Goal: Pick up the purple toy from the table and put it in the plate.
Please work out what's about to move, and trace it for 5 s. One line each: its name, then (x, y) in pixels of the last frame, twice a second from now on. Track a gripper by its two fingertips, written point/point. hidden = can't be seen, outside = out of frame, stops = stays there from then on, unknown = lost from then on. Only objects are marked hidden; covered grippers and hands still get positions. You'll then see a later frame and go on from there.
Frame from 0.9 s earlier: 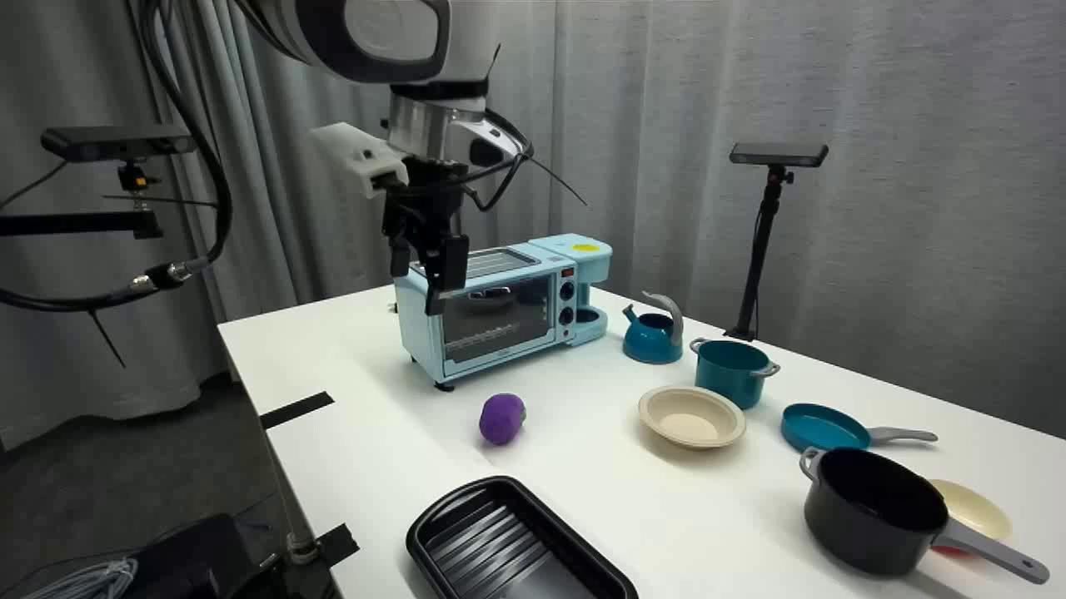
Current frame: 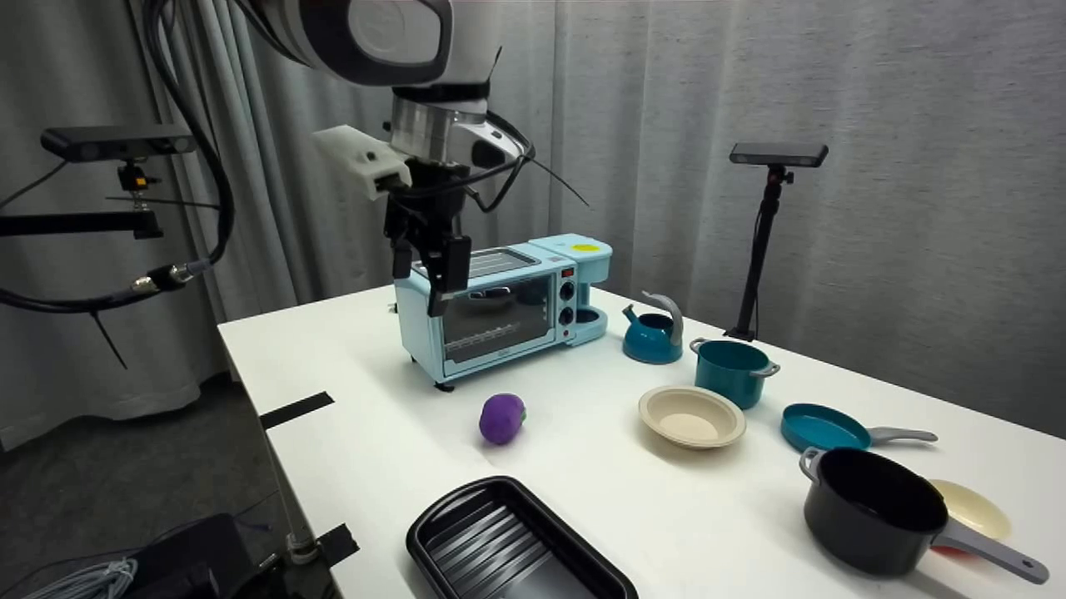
purple plush toy: (503, 418) (503, 418) (503, 418) (503, 418) (503, 424) (528, 374) (598, 298) (669, 297) (696, 355) (706, 400) (703, 421)
black robot gripper: (400, 276)/(435, 314) (441, 305)/(480, 337) (478, 344)/(521, 374) (497, 385)/(540, 415) (501, 409)/(523, 426) (531, 356)/(545, 365) (598, 279)/(611, 285) (667, 277)/(683, 284) (692, 334)/(712, 342) (703, 377)/(723, 387) (692, 383)/(718, 395)

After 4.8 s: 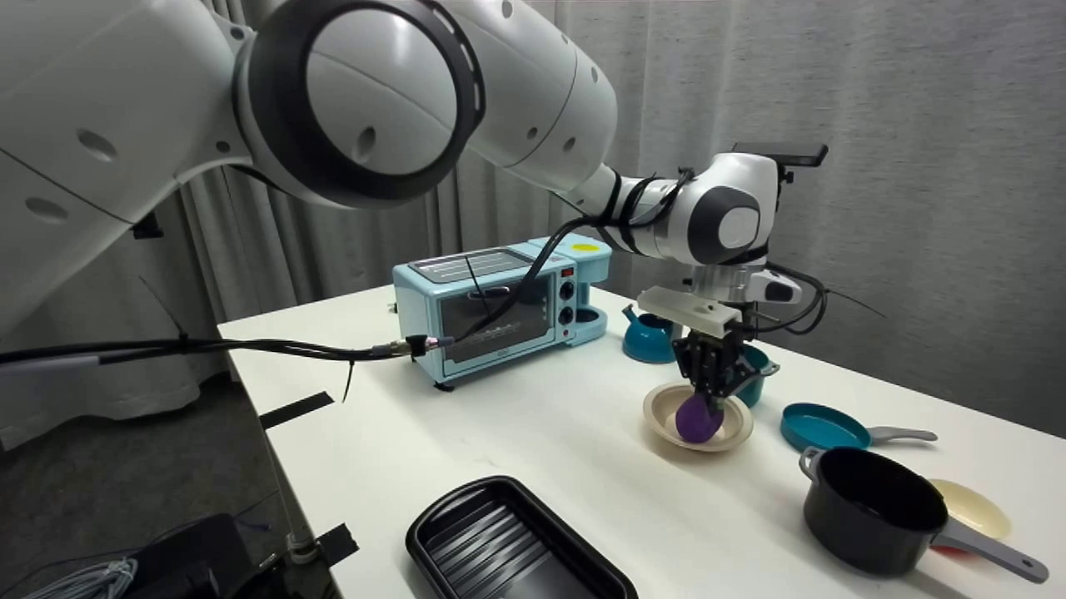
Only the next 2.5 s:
black robot gripper: (698, 394)/(716, 404) (683, 367)/(721, 382) (675, 338)/(728, 358) (682, 316)/(737, 337) stops

